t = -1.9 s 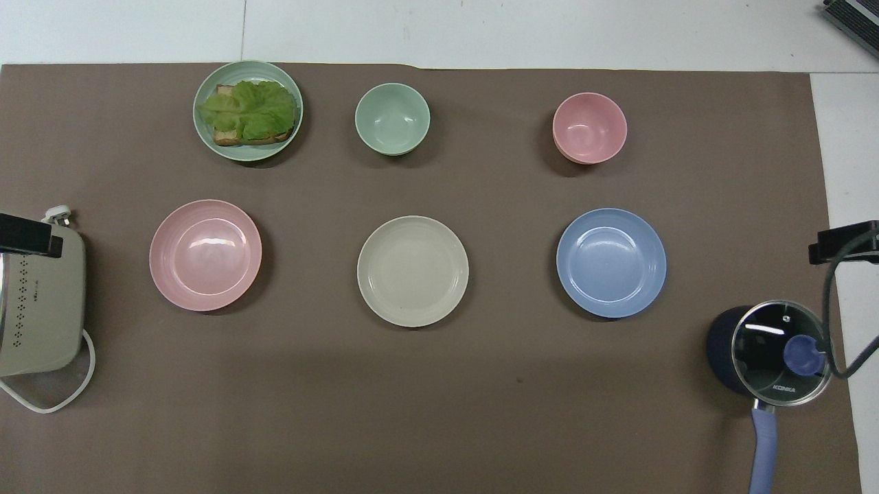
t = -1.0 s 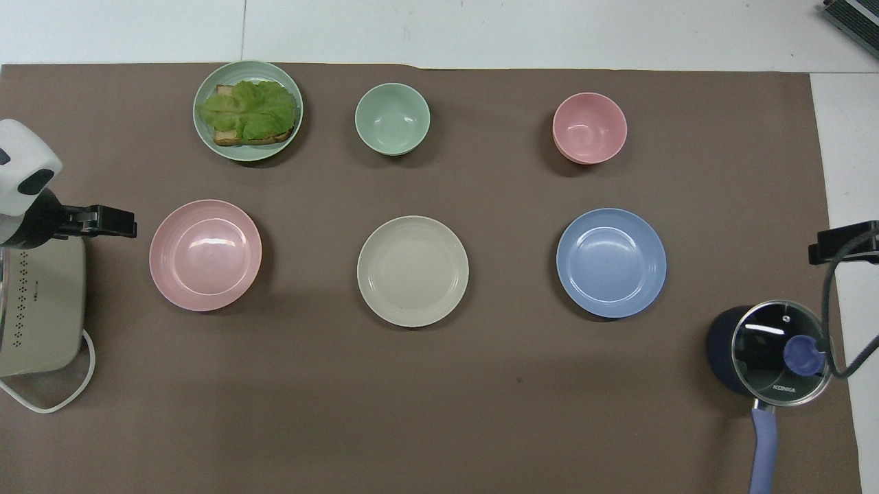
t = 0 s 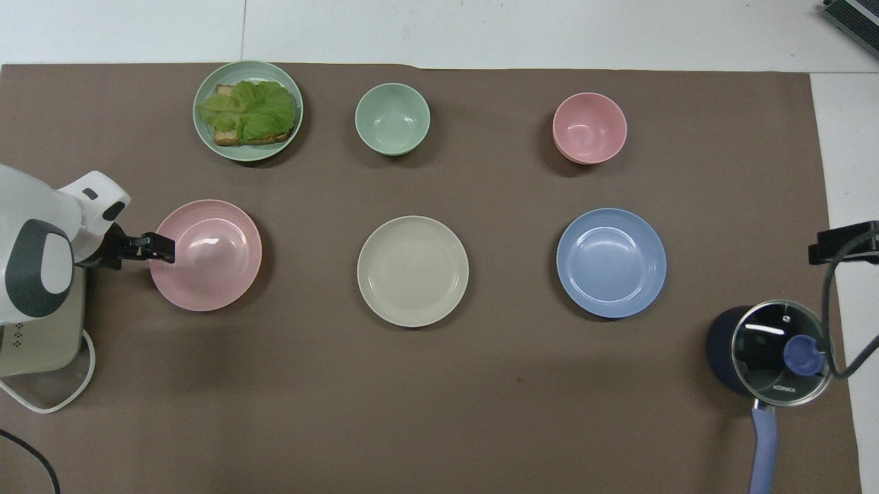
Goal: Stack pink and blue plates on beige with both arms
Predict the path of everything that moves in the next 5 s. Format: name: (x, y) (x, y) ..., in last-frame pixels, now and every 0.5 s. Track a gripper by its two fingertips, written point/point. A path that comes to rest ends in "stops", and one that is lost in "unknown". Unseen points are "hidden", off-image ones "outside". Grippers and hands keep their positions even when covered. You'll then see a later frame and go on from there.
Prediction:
pink plate: (206, 255) (206, 255) (210, 261) (212, 245) (280, 232) (388, 233) (409, 246) (407, 255) (412, 269) stops
robot's left gripper: (168, 255)/(118, 261) (169, 263)/(136, 269) (156, 271)/(153, 271) (144, 257)/(142, 258) (212, 245)/(210, 246) (328, 249)/(326, 250) (357, 266)/(355, 267) (355, 272)/(353, 273) (364, 267)/(343, 277) (355, 244)/(306, 260) (221, 202)/(159, 210)

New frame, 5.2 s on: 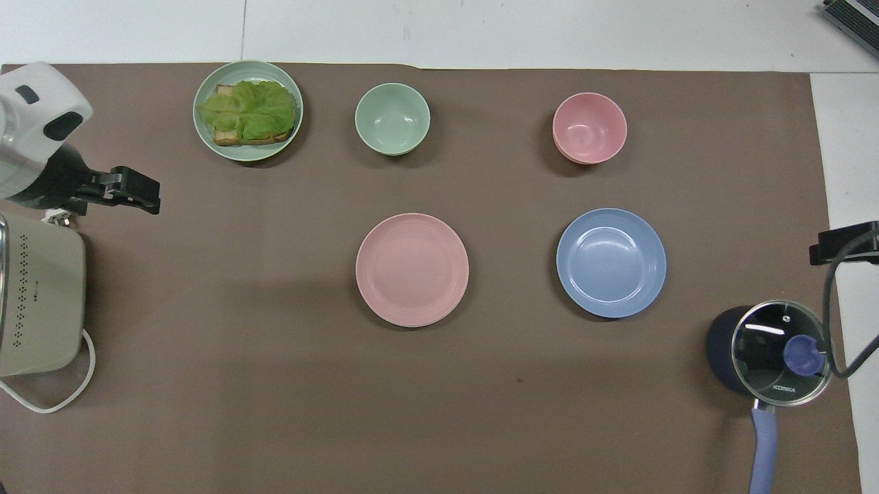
blue plate: (611, 262) (611, 262) (611, 262) (611, 262) (611, 262) (611, 262) (613, 261) (629, 256) (606, 251) (533, 250) (448, 252)
robot's left gripper: (154, 204)/(85, 207) (106, 217)/(27, 217) stops
robot's right gripper: outside/(818, 256) outside/(818, 258) outside/(807, 246) (739, 216)/(684, 213) (711, 231)/(660, 232) (691, 258)/(646, 259) (670, 259)/(659, 260) (692, 248)/(690, 248) (682, 244)/(679, 244) (597, 241)/(595, 241) (508, 247)/(506, 247)

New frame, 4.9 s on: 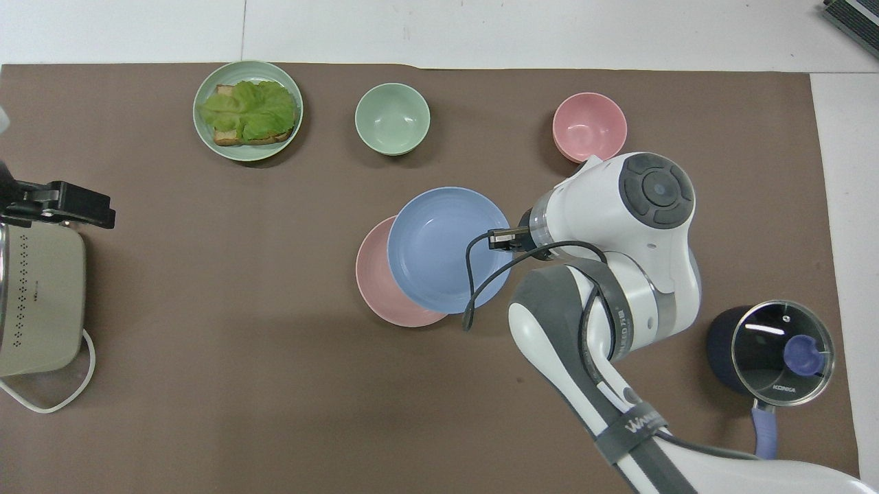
blue plate: (450, 250) (428, 267) (421, 271) (411, 274) stops
robot's right gripper: (513, 245)/(511, 245) (492, 261)/(490, 261) (482, 265)/(480, 265) (469, 269)/(466, 269) (475, 266)/(453, 267) (522, 238)/(471, 240) (631, 217)/(574, 216) (775, 244)/(712, 231) (871, 255)/(796, 238) (875, 249)/(798, 237) (872, 251)/(794, 246)

